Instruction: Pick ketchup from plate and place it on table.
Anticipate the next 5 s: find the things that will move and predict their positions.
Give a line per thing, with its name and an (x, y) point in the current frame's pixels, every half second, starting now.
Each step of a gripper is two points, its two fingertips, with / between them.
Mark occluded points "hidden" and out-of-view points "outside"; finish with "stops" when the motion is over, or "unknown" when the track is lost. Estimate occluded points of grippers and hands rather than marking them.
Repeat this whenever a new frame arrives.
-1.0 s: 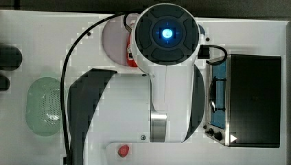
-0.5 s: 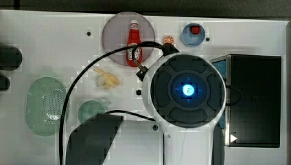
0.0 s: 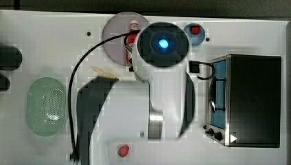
red ketchup bottle: (134, 45) hidden hidden hidden hidden hidden hidden hidden hidden (151, 41) (155, 69)
gripper: (161, 90)/(140, 71) (152, 81)/(132, 69) (153, 63)/(132, 57) (150, 40)/(129, 38) (144, 51)/(126, 50) (143, 48)/(125, 47) (140, 44)/(128, 44) (141, 43)/(128, 42) (144, 32)/(129, 29) (166, 38)/(146, 33) (166, 81)/(150, 77)

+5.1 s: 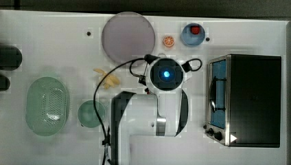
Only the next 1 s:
red ketchup bottle: (156, 77) (155, 88) (155, 89)
gripper: (167, 88)/(151, 83) (165, 98)/(151, 94) (165, 102)/(147, 96)

